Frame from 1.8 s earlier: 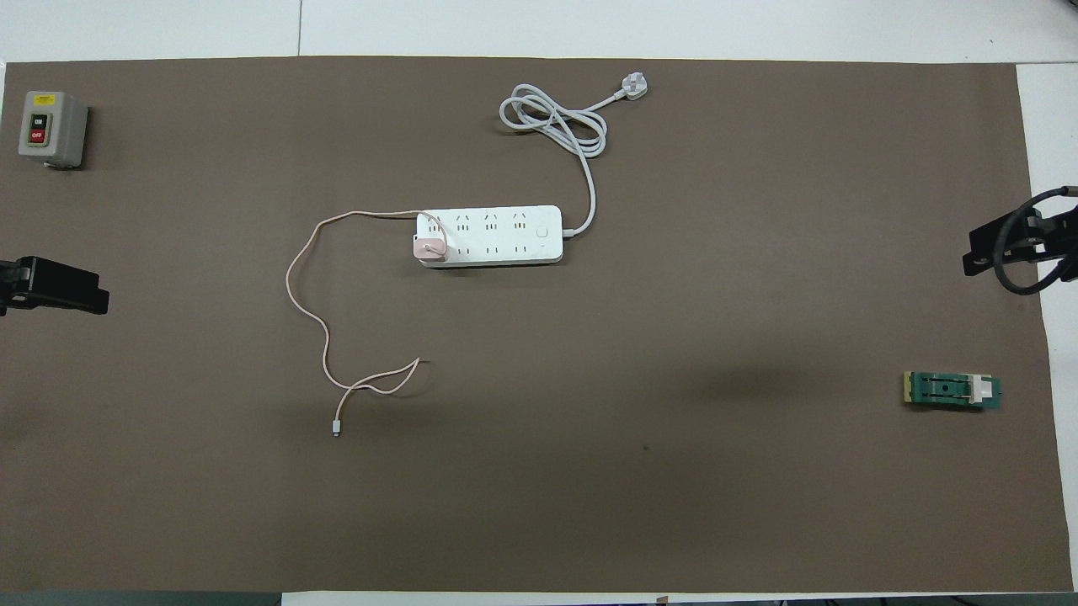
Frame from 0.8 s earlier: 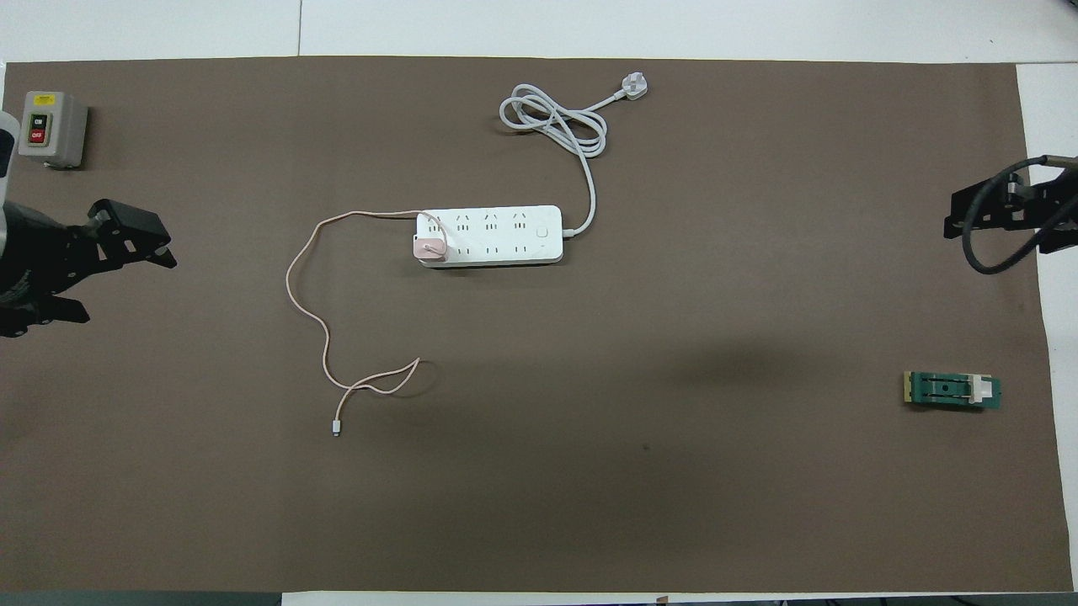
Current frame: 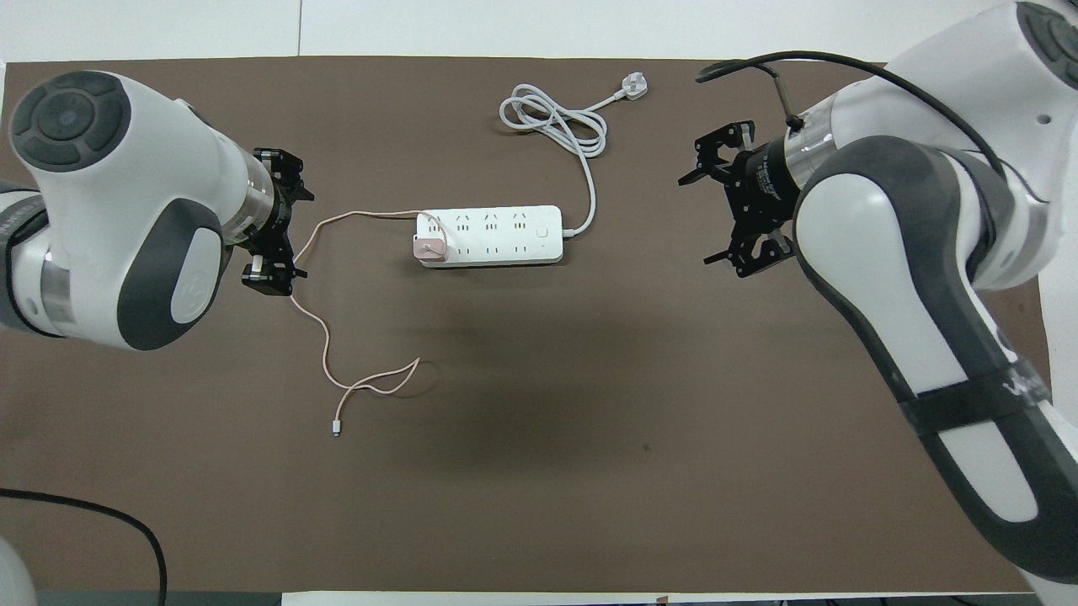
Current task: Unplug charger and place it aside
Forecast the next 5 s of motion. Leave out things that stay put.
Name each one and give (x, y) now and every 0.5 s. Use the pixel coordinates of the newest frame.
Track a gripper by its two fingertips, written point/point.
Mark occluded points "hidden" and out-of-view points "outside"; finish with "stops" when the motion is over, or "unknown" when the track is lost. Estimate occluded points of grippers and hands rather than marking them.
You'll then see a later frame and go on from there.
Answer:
robot's left gripper: (314, 200)/(313, 268) (360, 200)/(363, 265) (420, 215)/(418, 275) (427, 210)/(424, 268) (424, 218)/(423, 275) (429, 207)/(428, 265) (435, 222)/(432, 281) (428, 225)/(425, 282) (426, 230)/(424, 284) (428, 233)/(426, 281) (429, 241)/(428, 260)
robot's right gripper: (681, 253)/(663, 183) (585, 257)/(571, 195) (564, 248)/(557, 187) (549, 253)/(546, 194) (550, 249)/(551, 191) (548, 267)/(539, 210) (549, 269)/(535, 213) (548, 261)/(535, 205) stops

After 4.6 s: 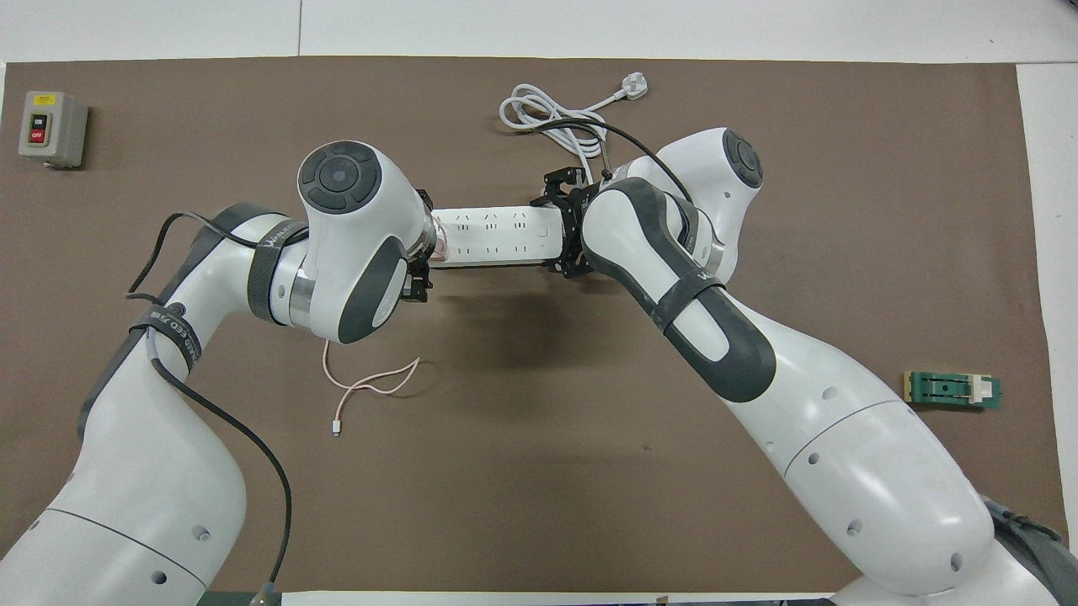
pink charger with cable: (429, 249) (429, 249) (429, 249) (428, 248) (414, 246) (341, 259) (239, 286) (128, 324) (149, 363) (219, 377) (232, 387)
robot's left gripper: (429, 235)/(426, 278) (429, 241)/(428, 260) (429, 241)/(428, 260) (429, 241)/(428, 260) (411, 232)/(406, 253) (378, 238)/(367, 258) (271, 279)/(250, 291) (136, 327)/(114, 332) (148, 362)/(133, 365) (227, 372)/(216, 373) (240, 381)/(229, 380)
robot's right gripper: (546, 260)/(535, 206) (546, 260)/(535, 206) (545, 260)/(535, 206) (545, 260)/(535, 206) (545, 260)/(535, 206) (545, 260)/(535, 206) (542, 261)/(531, 205) (542, 259)/(530, 204) (547, 250)/(534, 192) (650, 242)/(621, 183) (782, 248)/(725, 203)

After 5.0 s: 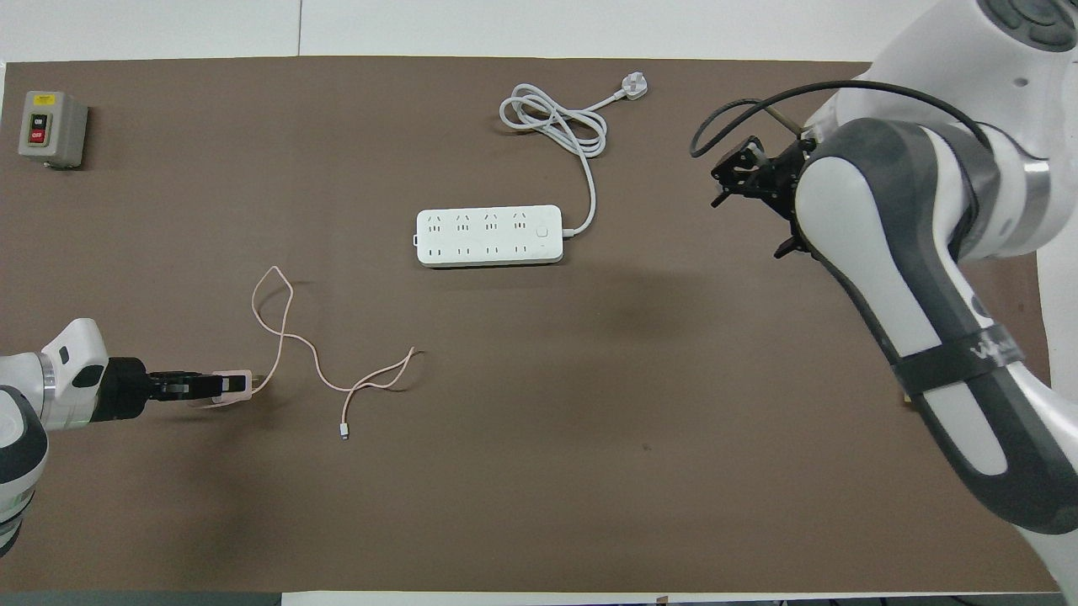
pink charger with cable: (232, 387) (223, 391) (214, 394) stops
robot's left gripper: (240, 380)/(229, 380) (237, 389)/(227, 387) (215, 392)/(190, 390) (183, 403)/(148, 402) (92, 386)/(40, 391) (44, 335)/outside (41, 304)/outside (66, 294)/outside (65, 289)/outside (63, 288)/outside (86, 286)/(1, 306)
robot's right gripper: (771, 248)/(715, 202) (917, 237)/(842, 214) (940, 268)/(858, 265) (973, 267)/(891, 268) (1019, 264)/(931, 268) (1070, 265)/(981, 273) (1060, 261)/(969, 262) (1046, 246)/(956, 248) stops

